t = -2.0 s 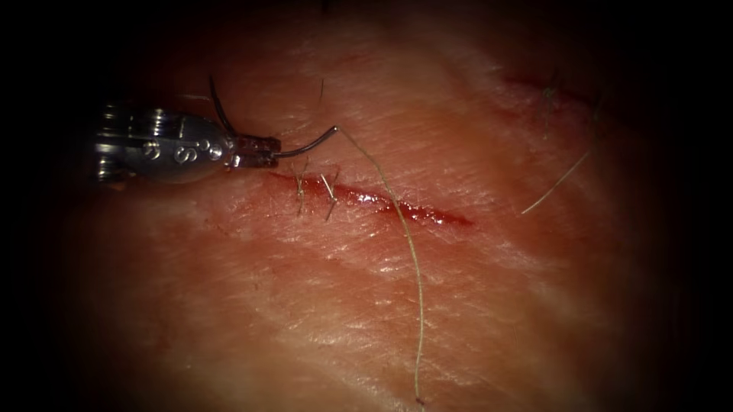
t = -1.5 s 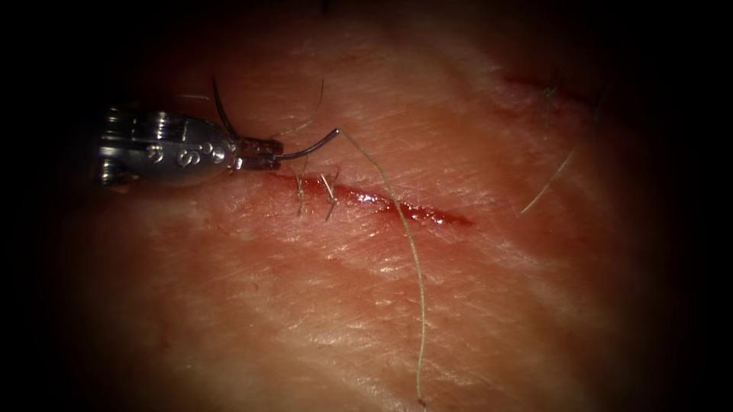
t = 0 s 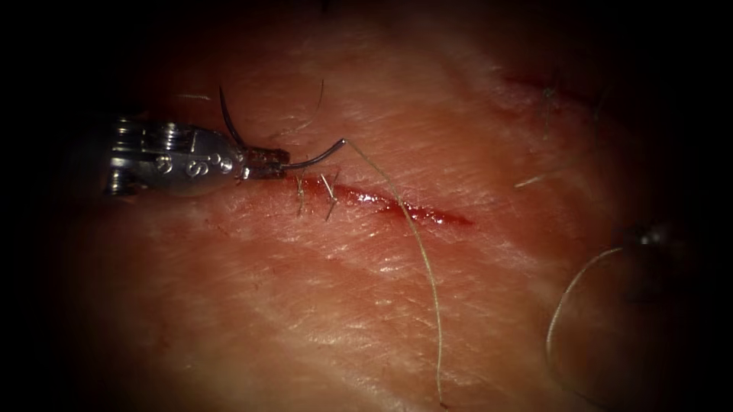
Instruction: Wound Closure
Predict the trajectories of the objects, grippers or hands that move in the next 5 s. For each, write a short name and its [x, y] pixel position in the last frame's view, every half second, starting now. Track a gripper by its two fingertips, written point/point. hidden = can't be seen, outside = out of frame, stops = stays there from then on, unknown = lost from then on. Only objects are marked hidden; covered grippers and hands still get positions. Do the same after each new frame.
curved suture needle: [275, 147] [275, 147] [283, 152] [290, 155] [295, 157] [300, 158] [310, 172] [322, 194] [318, 198] [316, 206] [306, 213]
thin suture thread: [441, 307] [433, 288] [438, 292] [463, 286] [498, 268] [533, 251] [553, 253] [563, 269] [525, 322] [483, 342] [472, 346]
left gripper: [289, 156]/[286, 173] [289, 156]/[286, 173] [297, 161]/[294, 178] [306, 165]/[304, 182] [314, 167]/[312, 184] [322, 170]/[321, 186] [326, 168]/[320, 216] [327, 163]/[313, 265] [322, 161]/[304, 269] [332, 167]/[315, 256] [325, 198]/[321, 216]
right gripper: [623, 235]/[626, 245] [599, 173]/[619, 234] [511, 136]/[509, 202] [441, 127]/[425, 179] [397, 130]/[384, 169] [353, 134]/[342, 159] [340, 154]/[333, 174] [348, 186]/[345, 207] [341, 212]/[341, 231] [329, 230]/[330, 246] [321, 235]/[324, 252]

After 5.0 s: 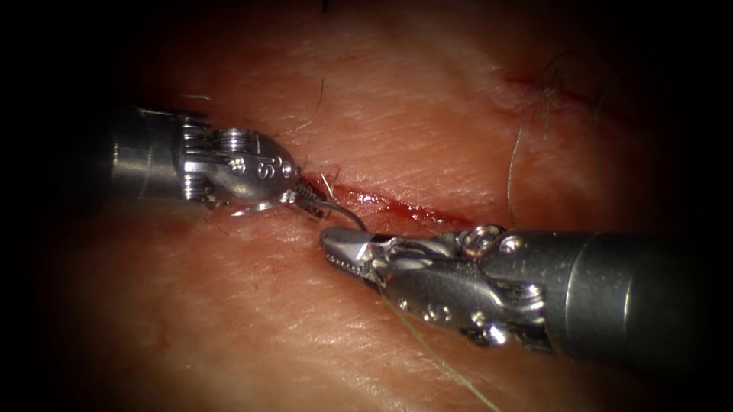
curved suture needle: [306, 213] [303, 199] [301, 185] [318, 176] [323, 177] [346, 174] [400, 161] [439, 155] [412, 166] [408, 165] [396, 172]
thin suture thread: [472, 346] [505, 314] [539, 283] [555, 253] [553, 251] [558, 249] [576, 245] [589, 255] [564, 283] [560, 275] [548, 278]
left gripper: [325, 198]/[321, 216] [326, 180]/[324, 200] [326, 163]/[327, 184] [344, 152]/[346, 172] [349, 152]/[349, 174] [350, 153]/[353, 188] [350, 153]/[363, 219] [360, 175]/[374, 240] [387, 232]/[389, 241] [384, 229]/[386, 238] [377, 229]/[379, 237]
right gripper: [321, 235]/[324, 252] [351, 202]/[338, 240] [382, 169]/[352, 229] [396, 134]/[351, 203] [391, 117]/[342, 185] [397, 108]/[353, 167] [419, 108]/[394, 145] [432, 112]/[424, 133] [402, 122]/[395, 142] [400, 122]/[392, 141] [388, 132]/[380, 150]

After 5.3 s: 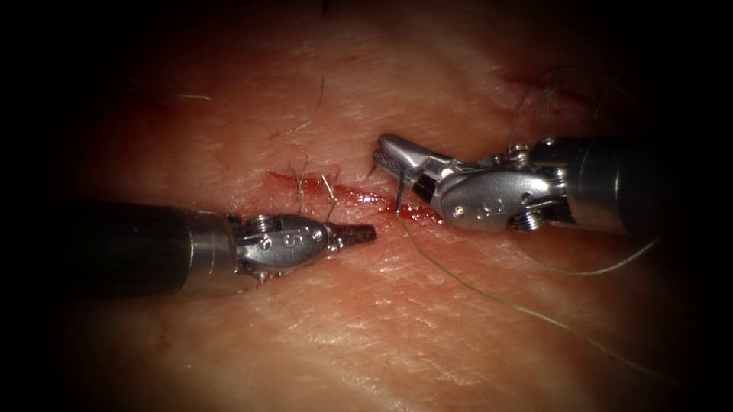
curved suture needle: [388, 176] [385, 181] [383, 186] [375, 197] [364, 213] [360, 219] [356, 221] [357, 221] [359, 223] [361, 221] [366, 203]
thin suture thread: [541, 279] [533, 281] [525, 282] [509, 283] [487, 283] [480, 283] [478, 283] [480, 283] [481, 283] [483, 283] [499, 277]
right gripper: [380, 138]/[373, 156] [377, 143]/[371, 159] [375, 147]/[369, 163] [366, 159]/[360, 175] [353, 176]/[348, 191] [348, 182]/[344, 197] [345, 185]/[341, 200] [344, 188]/[340, 203] [345, 192]/[341, 206] [348, 188]/[344, 204] [354, 168]/[348, 185]

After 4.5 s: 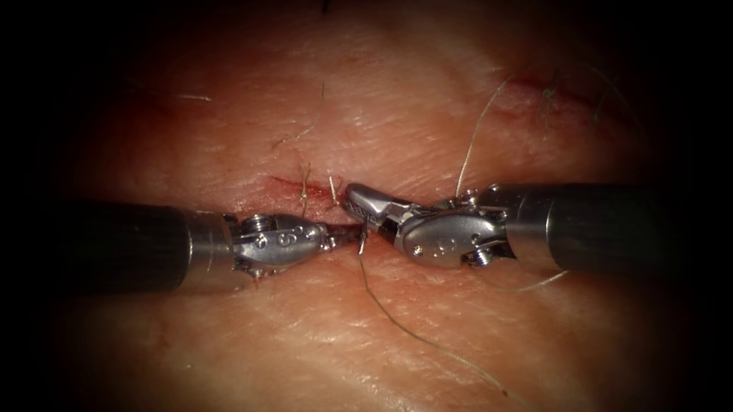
curved suture needle: [361, 221] [366, 203] [377, 188] [387, 173] [387, 171] [385, 171] [383, 171] [380, 176] [378, 183] [374, 194] [371, 205]
thin suture thread: [483, 283] [499, 277] [527, 258] [556, 238] [565, 226] [571, 215] [576, 204] [576, 194] [569, 183] [552, 170] [535, 157]
right gripper: [348, 188]/[344, 204] [354, 168]/[348, 185] [362, 151]/[357, 168] [369, 133]/[365, 151] [371, 128]/[366, 146] [371, 127]/[366, 145] [371, 126]/[365, 143] [371, 125]/[365, 142] [369, 130]/[363, 146] [365, 142]/[359, 158] [361, 154]/[355, 169]

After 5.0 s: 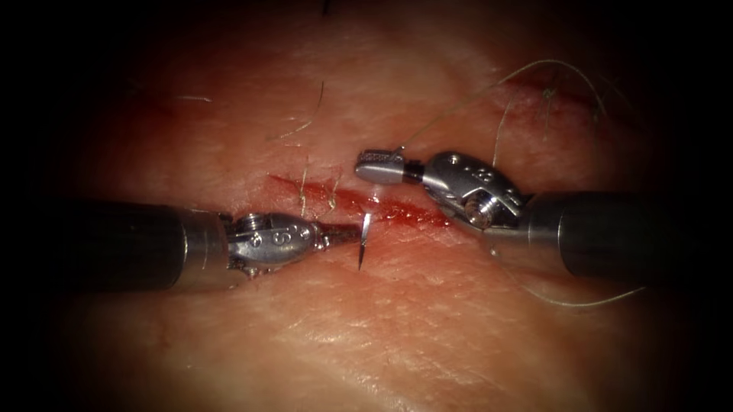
curved suture needle: [371, 205] [372, 205] [372, 205] [373, 197] [373, 191] stops
thin suture thread: [535, 157] [538, 155] [541, 153] [536, 139] [530, 128] [528, 125] [536, 128] [534, 126] [531, 124] stops
left gripper: [361, 229]/[362, 238] [363, 219]/[365, 252] [366, 209]/[369, 266] [357, 210]/[357, 272] [341, 219]/[339, 271] [327, 226]/[326, 267] [322, 222]/[321, 261] [321, 224]/[320, 262] stops
right gripper: [361, 154]/[355, 169] [364, 155]/[360, 179] [367, 155]/[365, 188] [387, 148]/[387, 183] [391, 132]/[388, 174] [384, 125]/[375, 178] [396, 152]/[392, 210] [397, 142]/[390, 196] [389, 127]/[378, 178] [377, 121]/[367, 160] [368, 125]/[362, 142]

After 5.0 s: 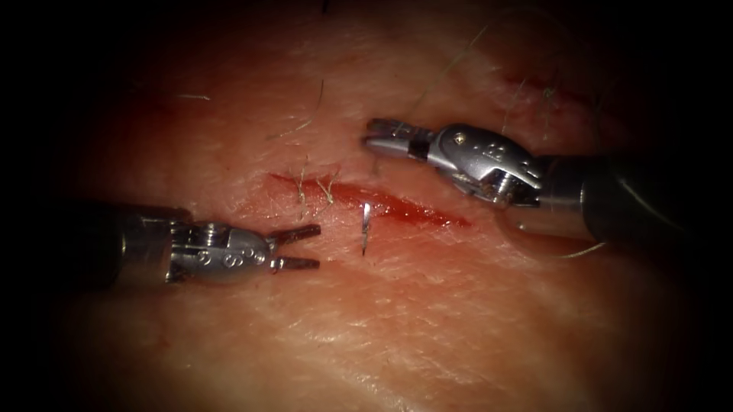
curved suture needle: [373, 189] [378, 193] [371, 198] [365, 202] [360, 207] [360, 209] [359, 212] [359, 213] [357, 222] [347, 263] [345, 222]
thin suture thread: [528, 120] [528, 119] [529, 127] [530, 135] [531, 144] [534, 157] [537, 168] [538, 169] [537, 175] [531, 204] [523, 233]
left gripper: [320, 229]/[318, 265] [318, 229]/[317, 264] [334, 239]/[327, 285] [349, 249]/[338, 306] [357, 253]/[343, 319] [340, 231]/[331, 298] [330, 217]/[326, 280] [348, 236]/[345, 274] [361, 263]/[358, 280] [350, 317]/[342, 334] [353, 279]/[346, 302]
right gripper: [368, 125]/[362, 142] [368, 122]/[362, 137] [385, 140]/[382, 163] [403, 158]/[401, 190] [415, 175]/[415, 213] [407, 189]/[407, 228] [400, 200]/[400, 239] [403, 198]/[403, 236] [406, 198]/[406, 237] [409, 211]/[409, 252] [403, 217]/[404, 263]

